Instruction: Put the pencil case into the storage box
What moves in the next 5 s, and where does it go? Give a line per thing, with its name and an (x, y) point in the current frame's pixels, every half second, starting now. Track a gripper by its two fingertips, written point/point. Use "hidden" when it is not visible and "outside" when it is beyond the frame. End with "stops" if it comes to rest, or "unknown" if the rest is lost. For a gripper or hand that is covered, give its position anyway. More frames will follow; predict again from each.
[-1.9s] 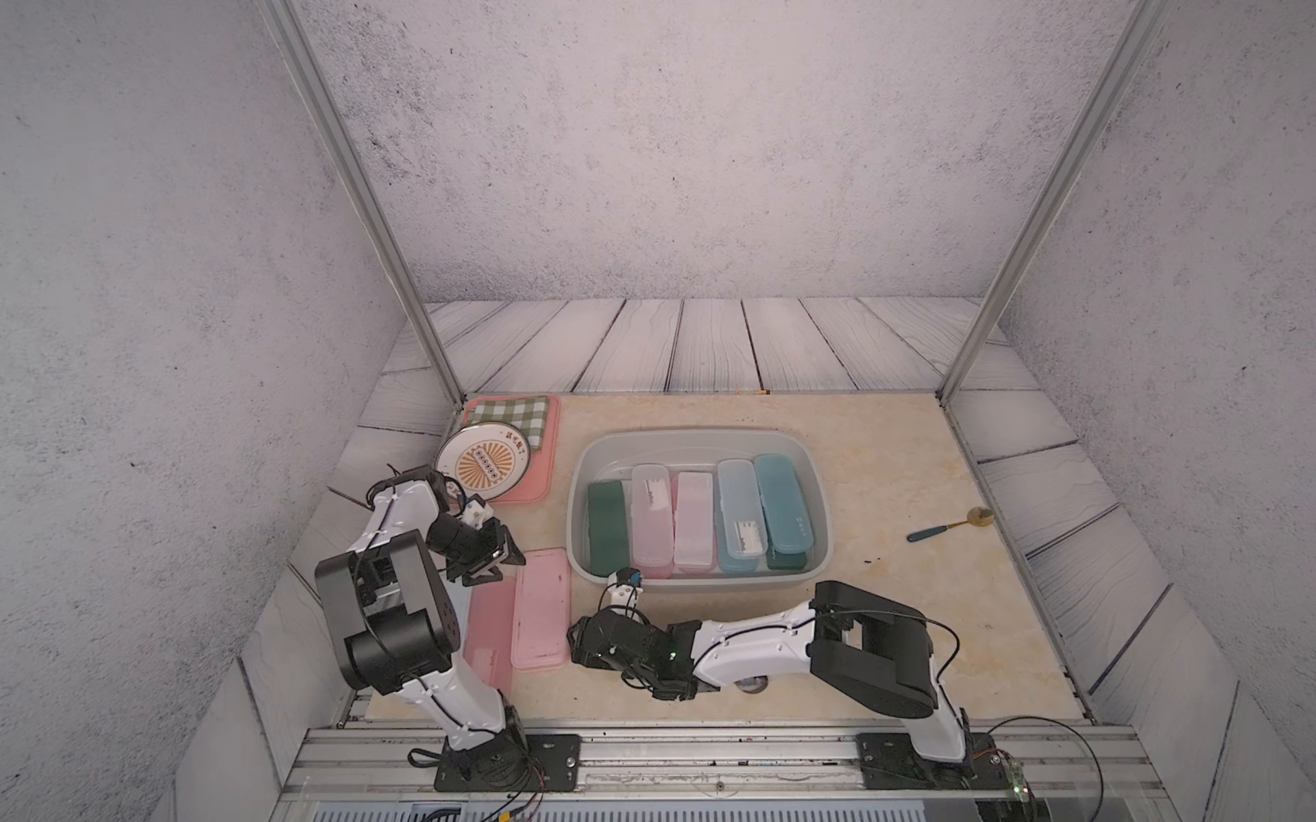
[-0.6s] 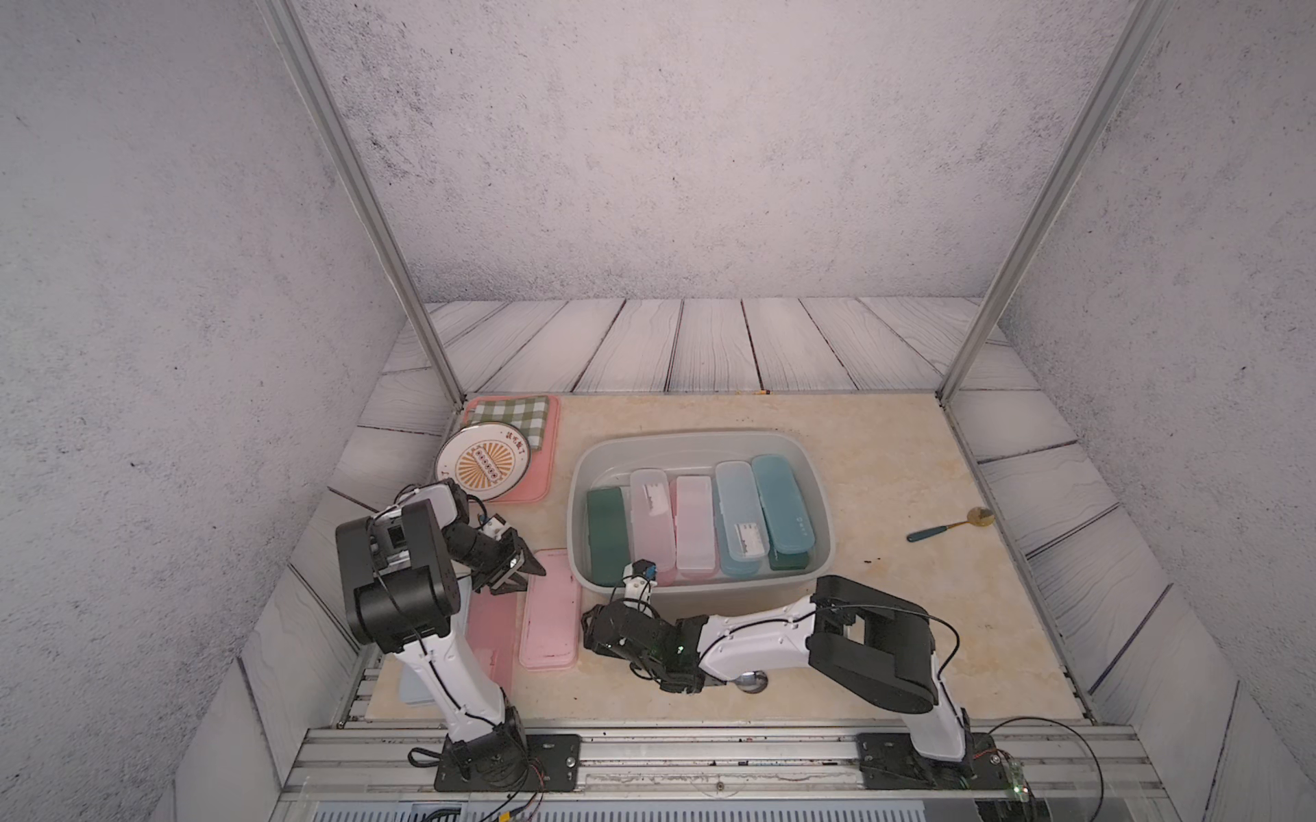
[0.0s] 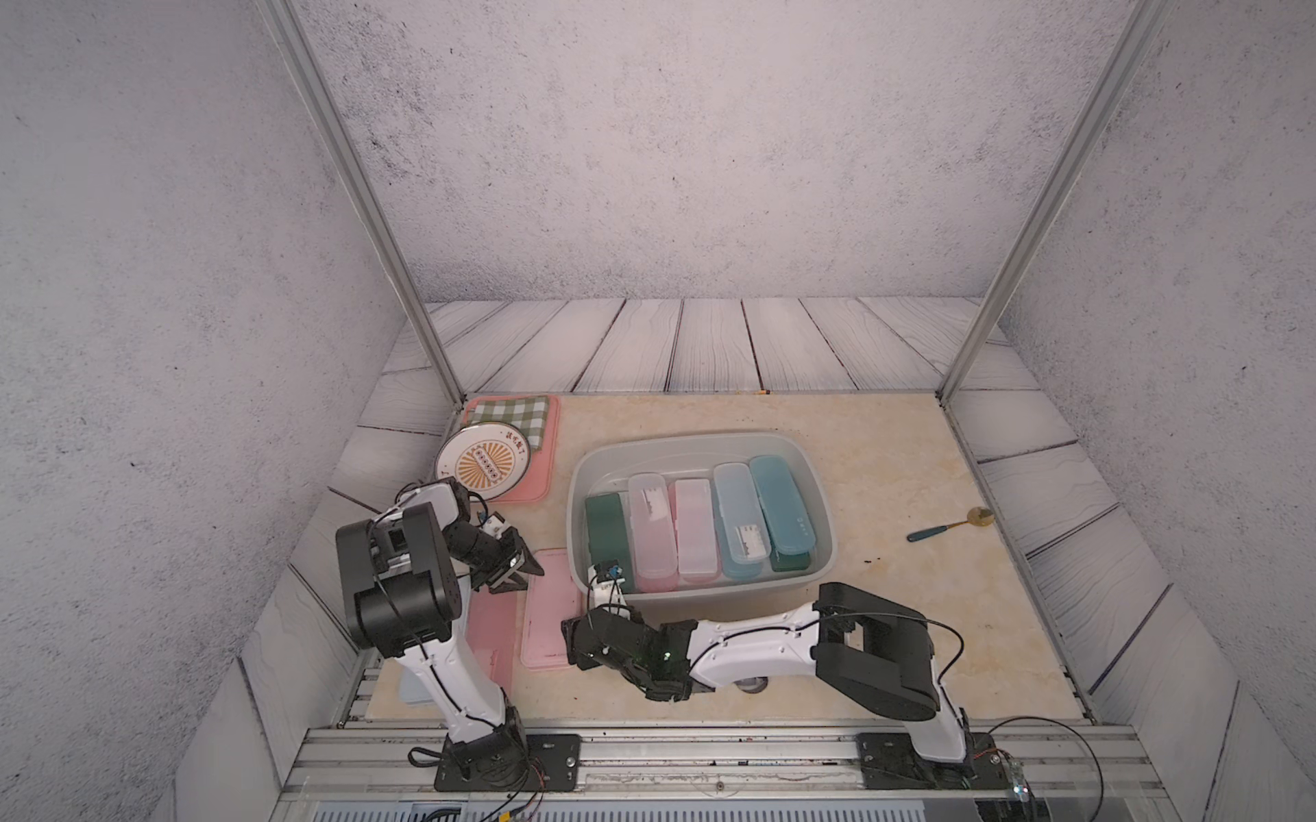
grey plastic storage box: (701, 516) (701, 516) (701, 515) (705, 507) (719, 487) (730, 471) stops
robot's left gripper: (529, 587)/(543, 574) (519, 535)/(545, 523) (558, 536)/(578, 526) (578, 518)/(584, 516) (602, 478)/(607, 477) (585, 467)/(617, 454) (510, 584)/(541, 563) (524, 594)/(553, 574) (538, 595)/(562, 575) stops
robot's right gripper: (562, 627)/(598, 618) (682, 550)/(722, 541) (829, 518)/(866, 528) (819, 512)/(834, 516) (839, 490)/(846, 492) (847, 471)/(877, 481) (694, 597)/(727, 600) (583, 611)/(612, 614) (560, 606)/(589, 614) (564, 597)/(577, 604) (573, 600)/(584, 604)

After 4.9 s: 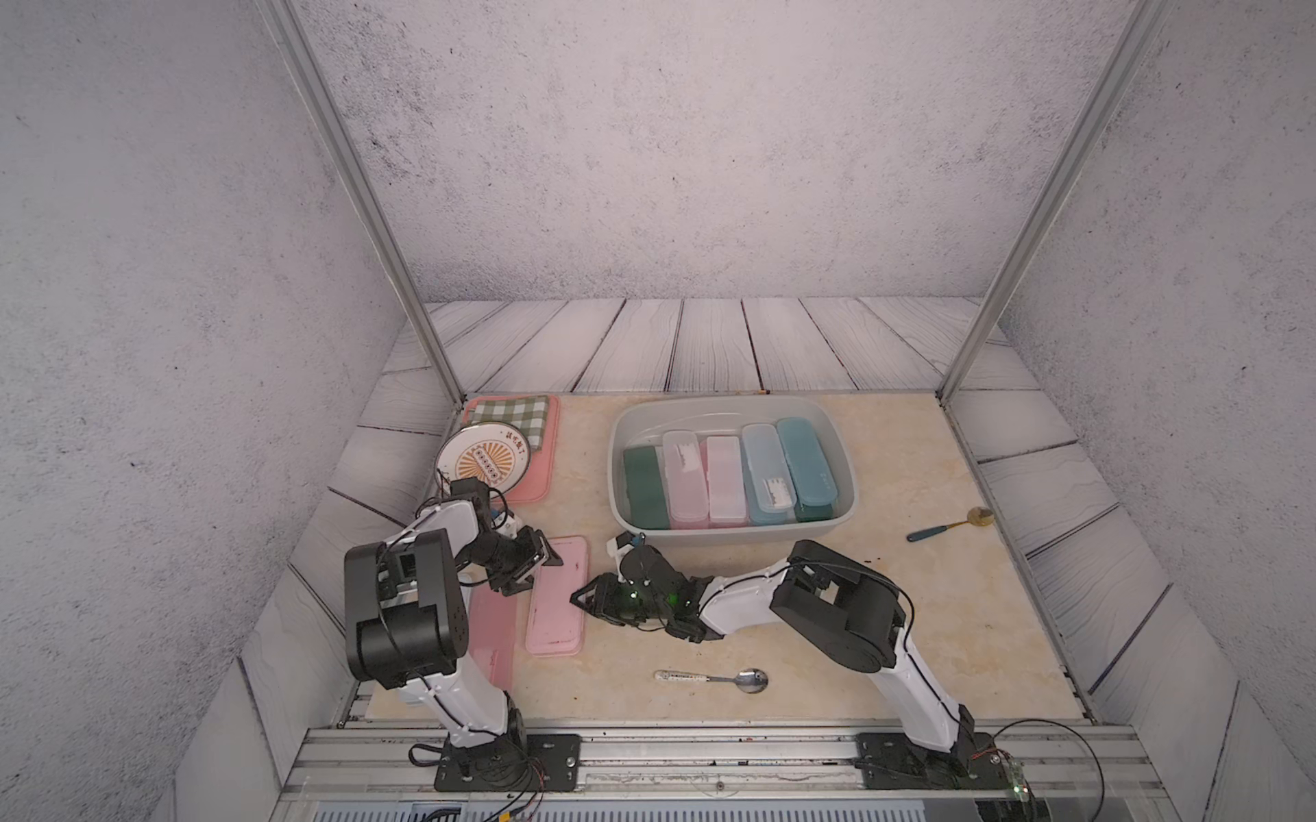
opaque light pink pencil case: (557, 596) (581, 594) (611, 581) (664, 486) (658, 453) (646, 463) stops
robot's left gripper: (540, 585)/(564, 564) (558, 594)/(579, 571) (543, 565)/(575, 537) (497, 525)/(548, 514) (515, 524)/(562, 533) (527, 522)/(570, 531) (526, 521)/(569, 531) (523, 521)/(567, 529) (460, 536)/(518, 530) (401, 593)/(445, 565) (390, 638)/(435, 632)
robot's right gripper: (571, 600)/(582, 604) (579, 595)/(592, 599) (604, 596)/(615, 598) (658, 495)/(669, 499) (653, 447)/(663, 452) (640, 458)/(650, 464) (636, 459)/(653, 470) (644, 474)/(674, 485) (646, 468)/(677, 475) (575, 584)/(610, 572) (557, 635)/(590, 617)

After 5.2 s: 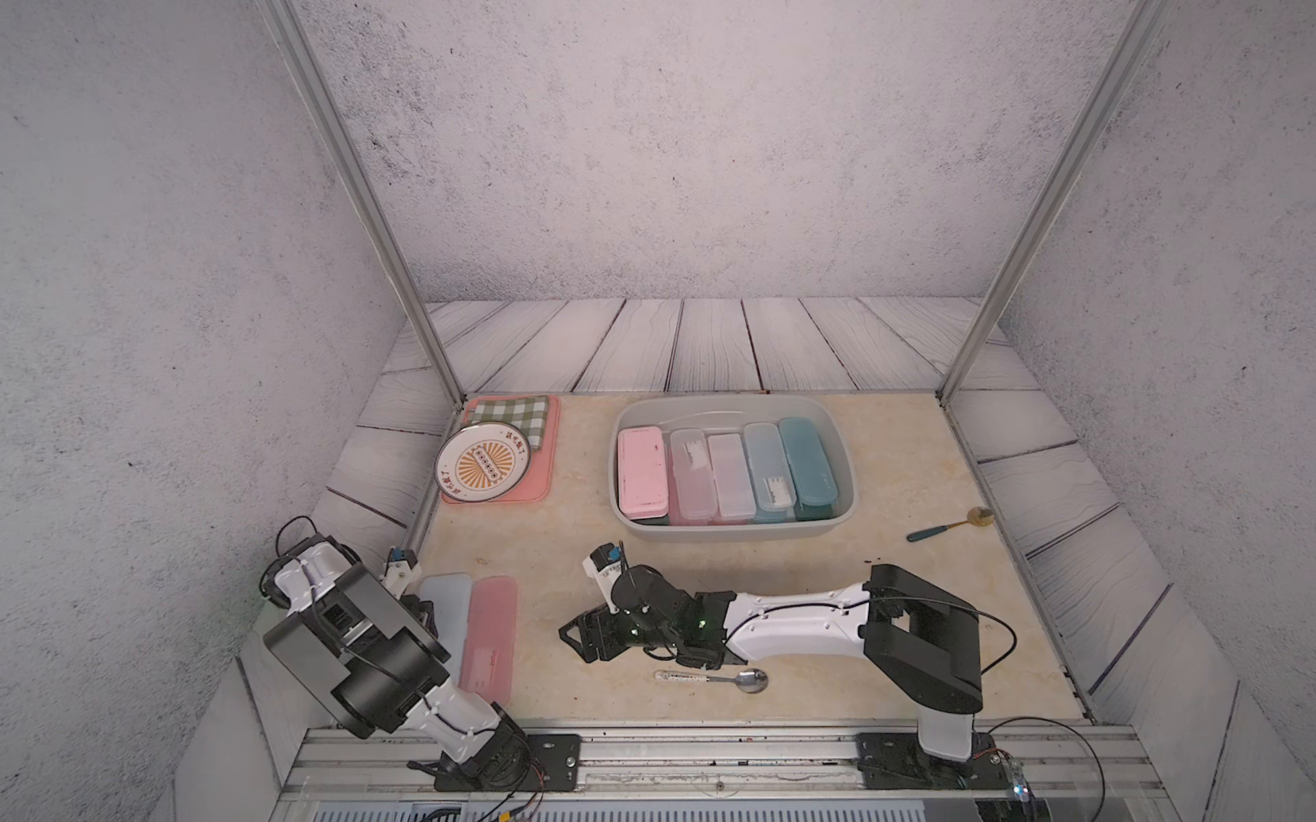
translucent rose pencil case: (489, 639) (526, 641) (558, 644) (553, 639) (553, 639) (553, 639) (553, 639) (557, 639) (591, 632) (612, 626) (615, 624)
opaque pale blue pencil case: (436, 637) (474, 631) (514, 622) stops
robot's left gripper: (393, 645)/(435, 640) (447, 642)/(470, 633) (497, 618)/(518, 609) (502, 623)/(523, 612) (504, 620)/(524, 610) (431, 564)/(477, 561) (390, 543)/(452, 549) (389, 550)/(451, 555) (399, 564)/(459, 569) (422, 538)/(482, 541) (428, 533)/(488, 527)
robot's right gripper: (560, 634)/(593, 617) (562, 627)/(593, 620) (590, 629)/(615, 633) (575, 595)/(588, 599) (589, 624)/(630, 607) (537, 654)/(577, 604) (507, 680)/(538, 624) (515, 687)/(544, 631) (590, 676)/(621, 623) (585, 646)/(632, 612) (590, 645)/(636, 610)

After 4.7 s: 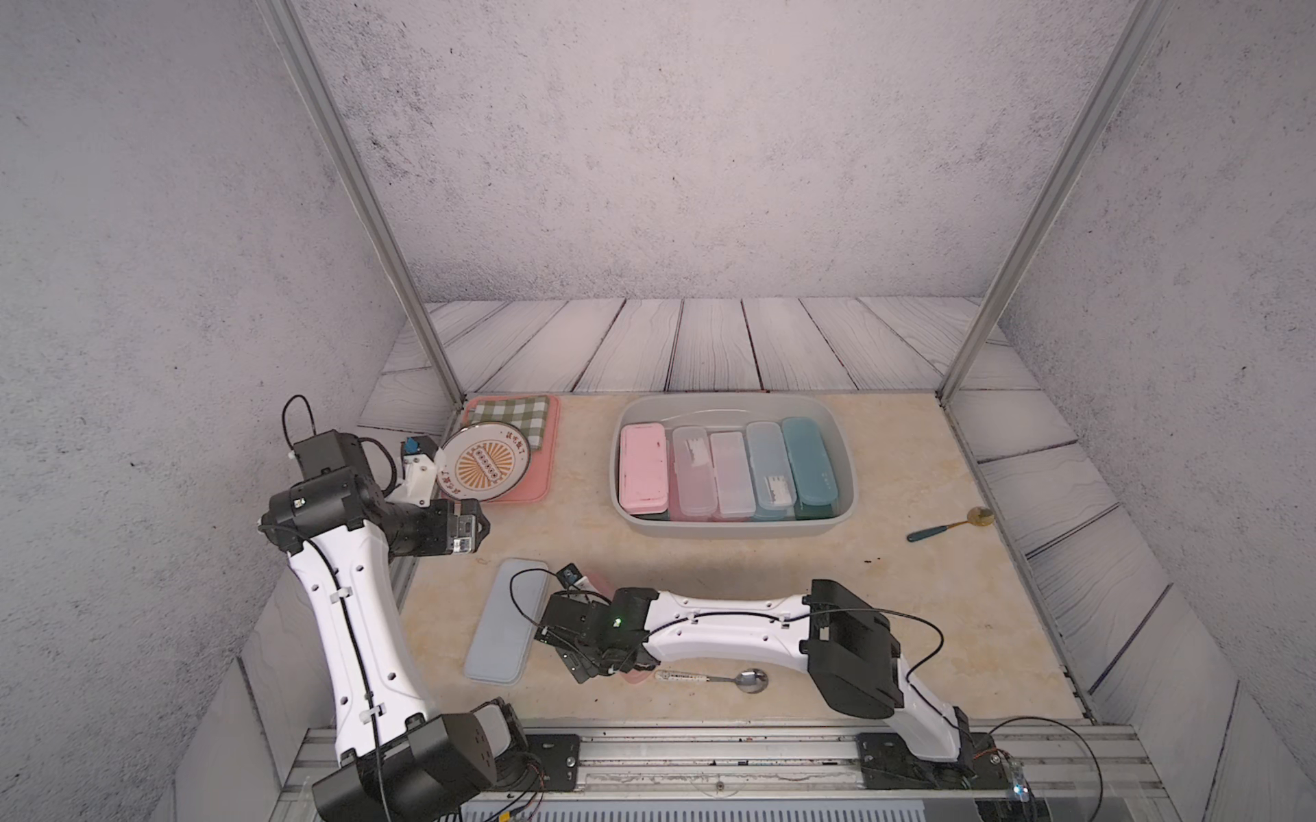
translucent rose pencil case: (613, 625) (618, 624) (620, 623) (628, 615) (673, 540) (705, 457) (699, 451) (693, 464) stops
robot's left gripper: (427, 533)/(487, 529) (427, 531)/(487, 525) (429, 534)/(488, 526) (452, 535)/(507, 535) (495, 537)/(542, 547) (524, 525)/(566, 537) (521, 527)/(563, 536) (521, 527)/(563, 535) (520, 526)/(562, 534) (460, 563)/(507, 561) (445, 636)/(479, 633)
robot's right gripper: (578, 647)/(626, 611) (589, 638)/(635, 605) (593, 639)/(630, 612) (606, 637)/(643, 612) (638, 554)/(682, 539) (696, 439)/(738, 441) (677, 440)/(715, 441) (671, 458)/(708, 459) (667, 462)/(712, 464) (688, 455)/(734, 462) (618, 584)/(667, 580)

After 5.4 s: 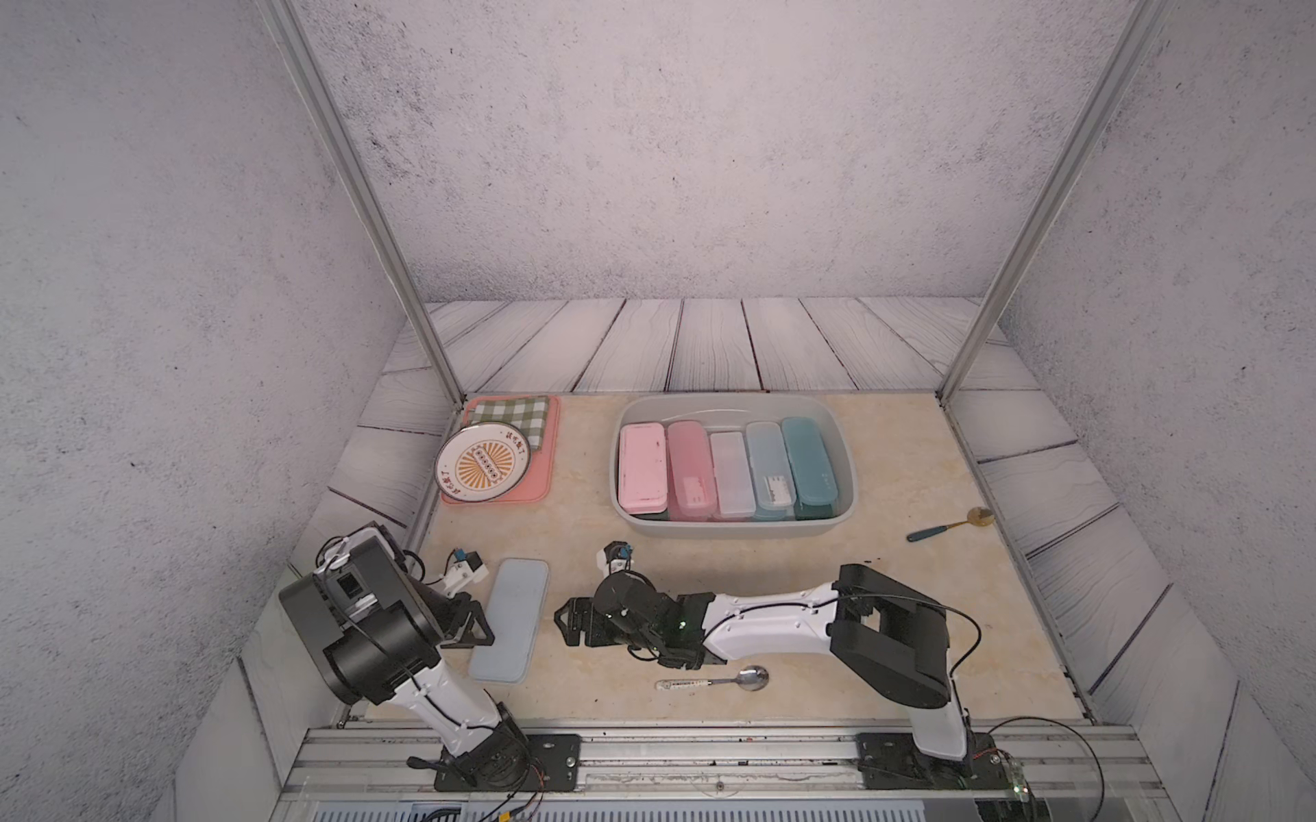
opaque pale blue pencil case: (510, 619) (524, 616) (524, 616) (532, 616) (539, 615) (535, 616) (536, 618) (538, 619) (573, 606) (656, 542) (754, 478)
robot's left gripper: (476, 645)/(493, 642) (514, 637)/(527, 636) (479, 623)/(499, 616) (510, 621)/(523, 615) (511, 627)/(518, 624) (507, 632)/(514, 630) (507, 636)/(515, 634) (513, 632)/(520, 629) (487, 590)/(522, 585) (505, 541)/(552, 551) (545, 542)/(589, 560)
robot's right gripper: (556, 616)/(602, 613) (561, 608)/(592, 614) (554, 610)/(581, 614) (543, 607)/(568, 611) (542, 602)/(561, 607) (544, 604)/(554, 607) (541, 612)/(556, 616) (534, 613)/(545, 615) (563, 613)/(574, 614) (659, 525)/(670, 527) (762, 470)/(772, 476)

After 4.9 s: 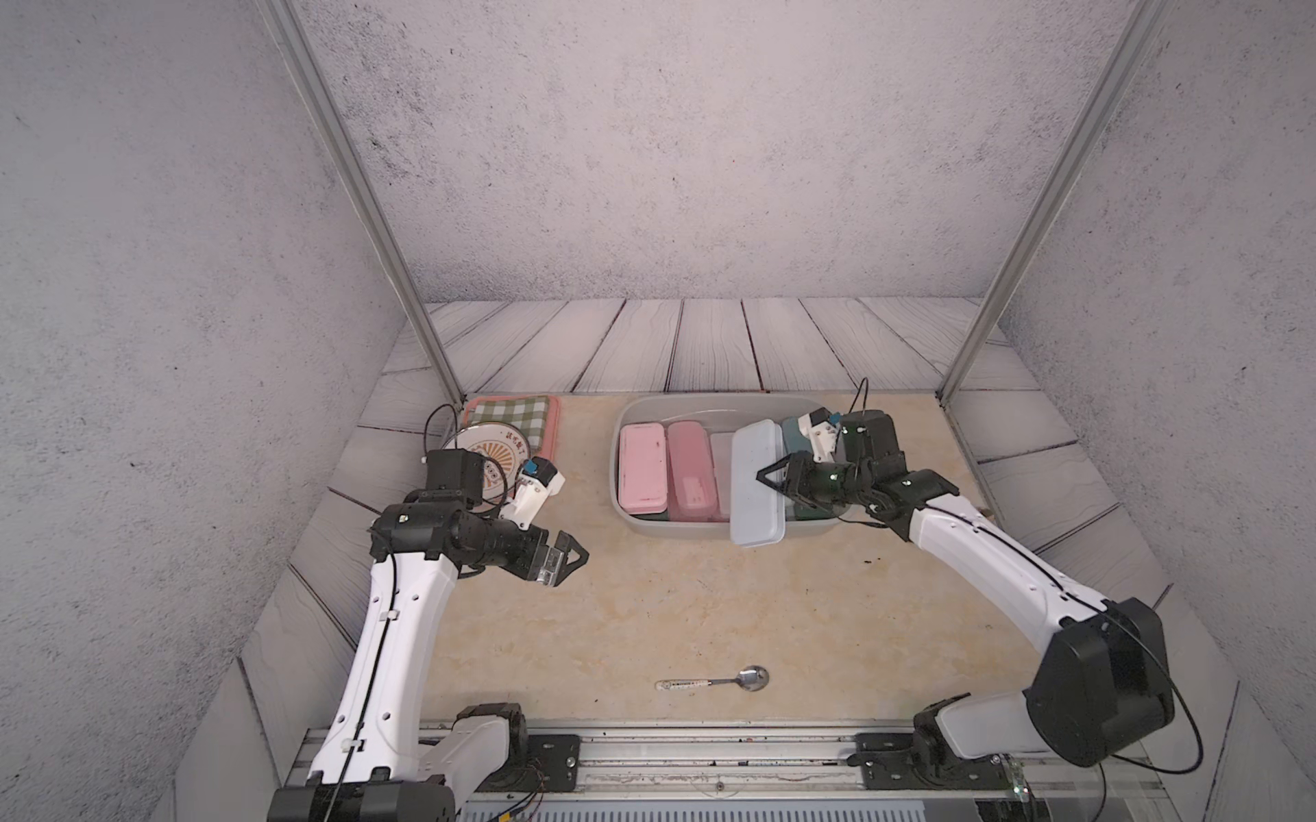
opaque pale blue pencil case: (757, 483) (742, 456) (736, 463) stops
robot's left gripper: (541, 538)/(586, 557) (541, 538)/(587, 555) (542, 539)/(587, 555) (544, 539)/(589, 555) (543, 540)/(589, 556) (506, 520)/(563, 530) (504, 535)/(559, 542) (501, 526)/(553, 526) (497, 510)/(548, 506) (502, 497)/(553, 493) (501, 499)/(552, 496)
robot's right gripper: (756, 477)/(766, 482) (743, 448)/(751, 454) (735, 453)/(744, 460) (739, 463)/(757, 474) (745, 462)/(778, 478) (830, 442)/(880, 442) (901, 513)/(967, 521) (871, 524)/(927, 528) (863, 508)/(916, 513) (872, 495)/(925, 504) (870, 496)/(922, 504)

